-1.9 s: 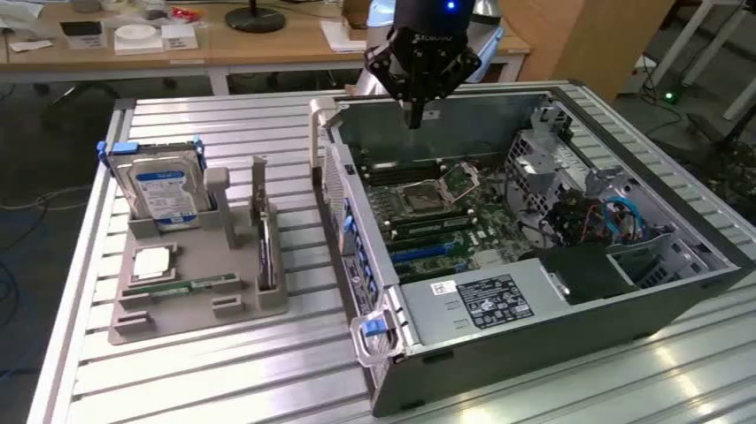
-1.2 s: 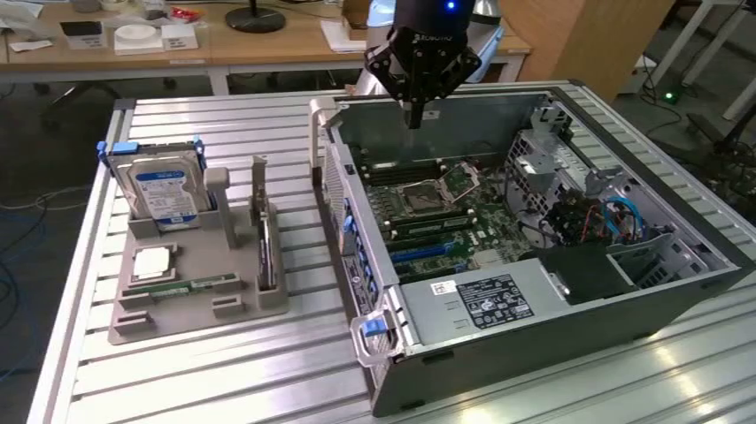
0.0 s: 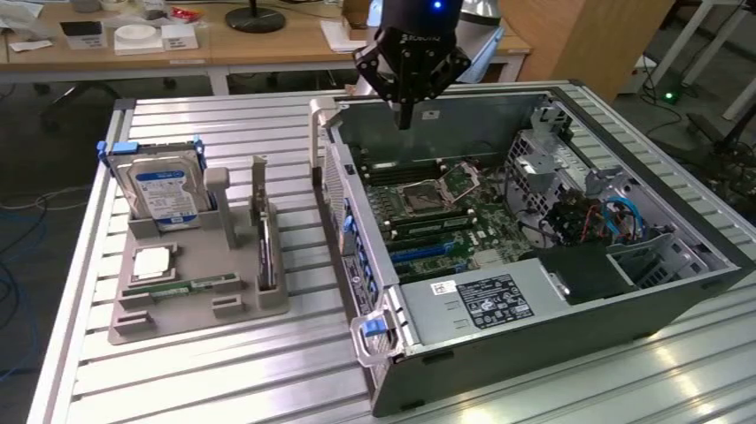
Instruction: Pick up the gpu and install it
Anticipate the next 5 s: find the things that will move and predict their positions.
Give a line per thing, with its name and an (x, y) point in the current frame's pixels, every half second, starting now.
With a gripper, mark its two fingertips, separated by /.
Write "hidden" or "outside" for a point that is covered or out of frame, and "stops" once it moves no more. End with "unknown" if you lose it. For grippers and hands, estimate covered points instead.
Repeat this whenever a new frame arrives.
gripper: (401, 125)/(400, 125) (395, 125)/(395, 125) (389, 126)/(389, 126) (383, 126)/(382, 126) (378, 127)/(377, 127) (372, 127)/(372, 127) (367, 128)/(367, 128) (362, 128)/(362, 128) (357, 129)/(357, 129) (352, 129)/(351, 129) (347, 129)/(346, 129)

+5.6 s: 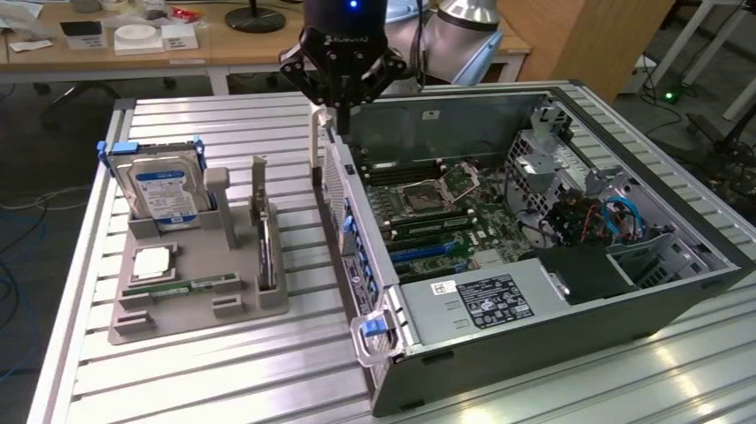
gripper: (341, 130)/(340, 130) (335, 130)/(335, 130) (328, 131)/(328, 131) (322, 132)/(321, 132) (316, 132)/(315, 132) (310, 133)/(309, 133) (305, 133)/(304, 133) (299, 134)/(298, 134) (293, 134)/(293, 134) (288, 135)/(287, 135) (282, 135)/(281, 135)

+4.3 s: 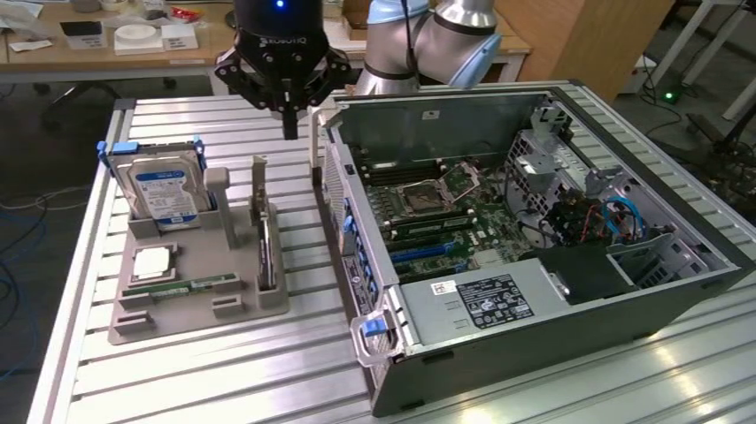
gripper: (290, 135)/(289, 135) (284, 135)/(284, 135) (278, 136)/(278, 136) (272, 136)/(271, 136) (265, 137)/(264, 137) (258, 138)/(257, 138) (250, 138)/(250, 138) (242, 139)/(242, 139) stops

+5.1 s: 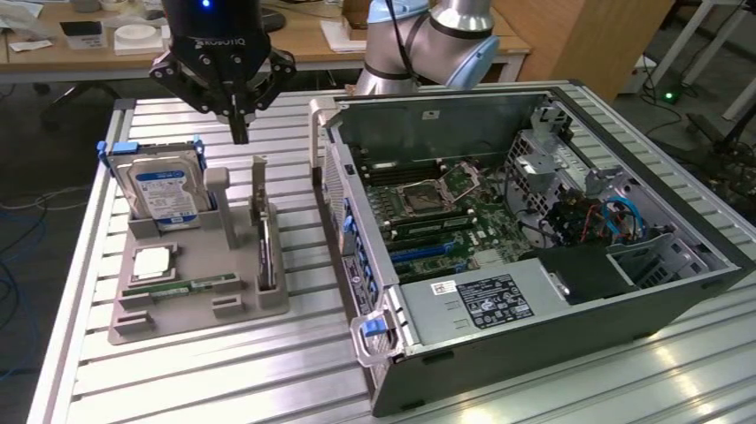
gripper: (241, 139)/(240, 139) (250, 139)/(231, 140) (257, 138)/(224, 139) (264, 136)/(216, 138) (264, 136)/(216, 139) (263, 137)/(216, 141) (264, 139)/(217, 144) (264, 143)/(218, 148) (265, 149)/(219, 154) (266, 155)/(220, 160) (266, 160)/(222, 166)

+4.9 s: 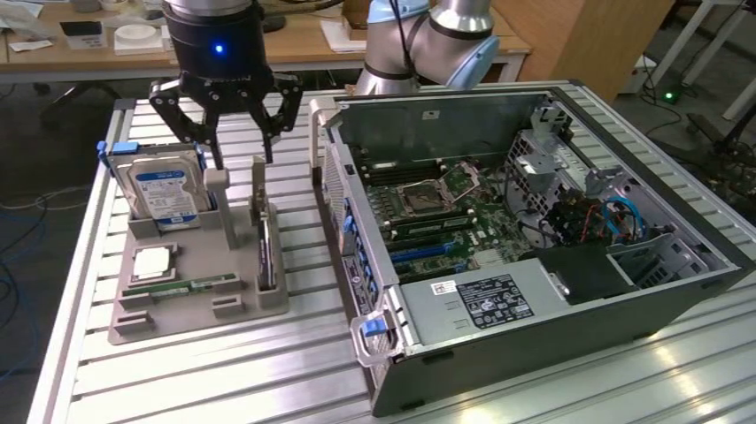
gripper: (266, 159)/(221, 165) (267, 166)/(222, 171) (268, 174)/(224, 179) (269, 181)/(226, 186) (270, 186)/(227, 192) (271, 192)/(228, 198) (272, 200)/(230, 206) (274, 208)/(232, 214) (277, 213)/(236, 218) (279, 218)/(239, 223) (280, 223)/(240, 228)

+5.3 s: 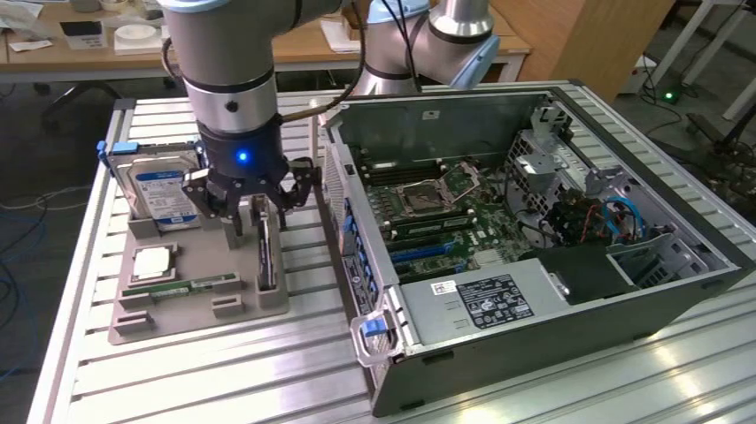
gripper: (280, 226)/(241, 231) (281, 232)/(242, 236) (282, 236)/(243, 240) (283, 240)/(245, 244) (283, 242)/(246, 246) (284, 245)/(247, 249) (284, 247)/(248, 251) (284, 247)/(248, 251) (281, 248)/(251, 251) stops

